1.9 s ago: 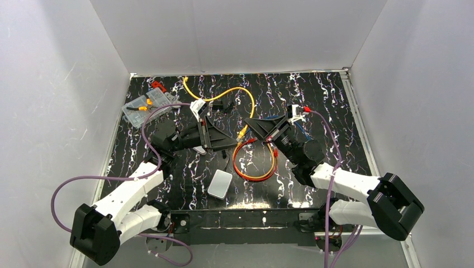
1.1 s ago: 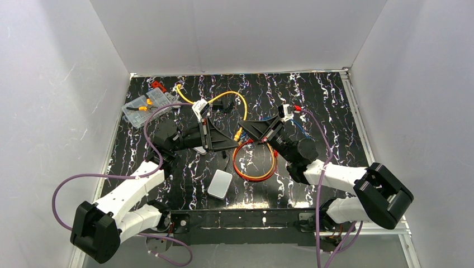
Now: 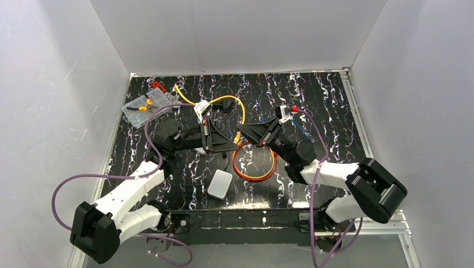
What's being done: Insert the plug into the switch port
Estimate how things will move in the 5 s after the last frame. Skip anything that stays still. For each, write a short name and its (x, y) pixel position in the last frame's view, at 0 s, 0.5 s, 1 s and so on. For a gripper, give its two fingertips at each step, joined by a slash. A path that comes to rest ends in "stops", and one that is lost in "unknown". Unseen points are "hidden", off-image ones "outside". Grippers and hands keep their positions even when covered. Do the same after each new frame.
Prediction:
yellow ethernet cable: (216, 104) (232, 126) (259, 141) (270, 174) (270, 186) (270, 190) (271, 193) (272, 196) (273, 198) (274, 204) (275, 225)
robot's left gripper: (237, 147)/(237, 147) (235, 154)/(235, 154) (241, 167)/(241, 167) (238, 186)/(238, 186) (231, 193)/(232, 193) (230, 198)/(230, 199) (230, 200)/(231, 200) (230, 202)/(231, 202) (230, 201)/(231, 203) (221, 180)/(229, 192) (201, 163)/(216, 173)
robot's right gripper: (240, 124)/(238, 125) (258, 134)/(256, 135) (269, 144)/(275, 140) (262, 162)/(266, 154) (246, 189)/(246, 172) (239, 197)/(237, 180) (236, 199)/(234, 189) (235, 199)/(234, 192) (234, 195)/(234, 195) (238, 190)/(238, 189) (233, 204)/(233, 204)

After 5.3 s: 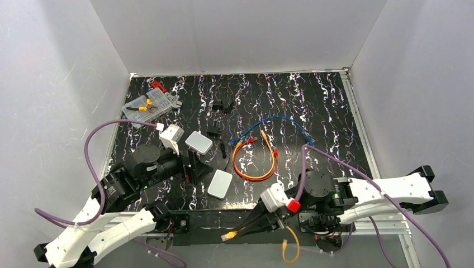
yellow ethernet cable: (275, 235) (285, 237) (284, 235) (278, 232) (276, 231) (274, 230) (274, 230) (273, 230) (272, 229) (271, 228) (270, 225)
robot's left gripper: (196, 159)/(213, 167) (198, 162)/(217, 166) (199, 167)/(219, 168) (202, 177)/(219, 175) (206, 184)/(219, 182) (208, 186)/(219, 184) (211, 186)/(218, 184) stops
robot's right gripper: (232, 233)/(232, 233) (238, 220)/(238, 220) (241, 204)/(241, 204) (242, 197)/(242, 197) (237, 194)/(237, 194) (234, 198)/(234, 197) (234, 196)/(234, 196) (232, 197)/(232, 197) (232, 196)/(232, 196) (231, 197)/(231, 196) (232, 193)/(232, 193)

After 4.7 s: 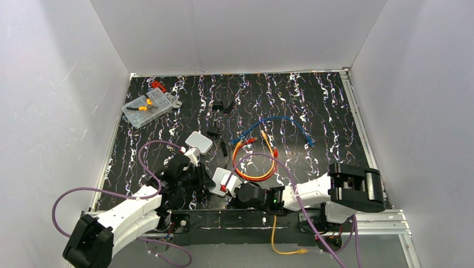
yellow ethernet cable: (270, 227) (270, 223) (270, 221) (270, 220) stops
white network switch: (221, 182) (221, 180) (221, 179) (221, 178) (220, 178) (220, 182) (219, 189) stops
robot's left gripper: (213, 185)/(216, 185) (214, 184)/(217, 184) (214, 183)/(217, 183) (214, 182)/(217, 182) (215, 184)/(218, 184) (216, 195)/(219, 195) (212, 196)/(223, 197) (198, 181)/(216, 181) (190, 174)/(209, 175) (182, 168)/(201, 172) (180, 168)/(199, 173)
robot's right gripper: (232, 192)/(232, 192) (232, 190)/(232, 190) (231, 189)/(231, 189) (230, 188)/(231, 187) (232, 184)/(232, 183) (235, 192)/(235, 192) (232, 201)/(232, 200) (231, 200)/(231, 200) (230, 187)/(234, 177) (243, 149)/(252, 142) (237, 135)/(249, 129)

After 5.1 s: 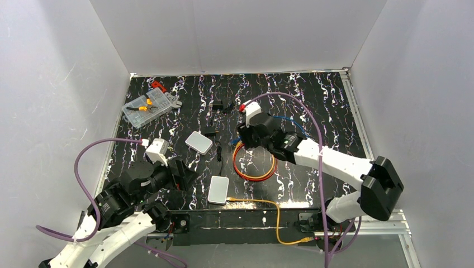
yellow ethernet cable: (255, 160) (255, 160) (255, 160) (255, 160) (255, 160) (255, 160) (255, 160) (255, 159) (255, 157) (264, 153) (274, 145)
red ethernet cable: (254, 161) (254, 161) (254, 161) (254, 161) (254, 161) (254, 161) (254, 161) (254, 161) (254, 161) (263, 166) (273, 170)
robot's right gripper: (241, 137)/(253, 130) (223, 134)/(234, 127) (217, 136)/(228, 129) (233, 133)/(244, 128) (255, 136)/(268, 132) (261, 137)/(272, 134) (264, 141)/(269, 140) (265, 140)/(266, 140) (268, 128)/(268, 127) (274, 122)/(275, 121) (272, 105)/(272, 105)

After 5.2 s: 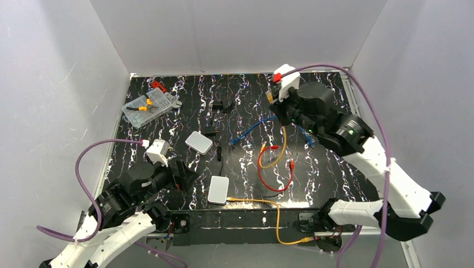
yellow ethernet cable: (276, 139) (278, 156) (283, 151) (283, 138) (283, 125) (284, 132) (272, 169) (262, 188) (255, 197) (252, 199) (250, 199)
red ethernet cable: (275, 170) (275, 176) (285, 173) (283, 169) (280, 165) stops
robot's left gripper: (180, 169)/(199, 173) (179, 169)/(198, 173) (177, 168)/(196, 173) (177, 168)/(196, 173) (177, 168)/(195, 173) (178, 168)/(197, 173) (180, 163)/(199, 168) (195, 169)/(211, 176) (202, 172)/(217, 177) (209, 173)/(220, 176) (215, 173)/(219, 175)
robot's right gripper: (272, 104)/(272, 104) (281, 126)/(282, 126) (282, 120)/(282, 120) (302, 97)/(302, 97) (292, 82)/(292, 82) (283, 115)/(283, 115) (262, 146)/(262, 146) (243, 171)/(243, 171) (229, 180)/(229, 180) (225, 180)/(225, 180) (224, 180)/(224, 180)

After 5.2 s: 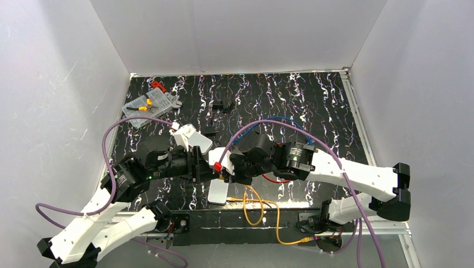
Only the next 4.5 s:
yellow ethernet cable: (250, 199) (250, 199) (250, 200) (251, 201) (253, 202) (256, 202) (256, 202) (257, 202) (260, 203) (265, 217)
robot's left gripper: (214, 173)/(219, 175) (218, 174)/(218, 174) (220, 174)/(221, 174) (222, 174)/(222, 174) (225, 175)/(225, 175) (224, 176)/(225, 176) (225, 176)/(225, 176) (225, 176)/(225, 176) (222, 176)/(226, 175) (204, 166)/(216, 169)
robot's right gripper: (224, 180)/(224, 180) (224, 179)/(224, 179) (227, 181)/(227, 177) (233, 192)/(233, 179) (227, 185)/(229, 171) (227, 183)/(228, 174) (228, 181)/(229, 176) (229, 179)/(229, 178) (230, 180)/(230, 179) (230, 186)/(230, 185)

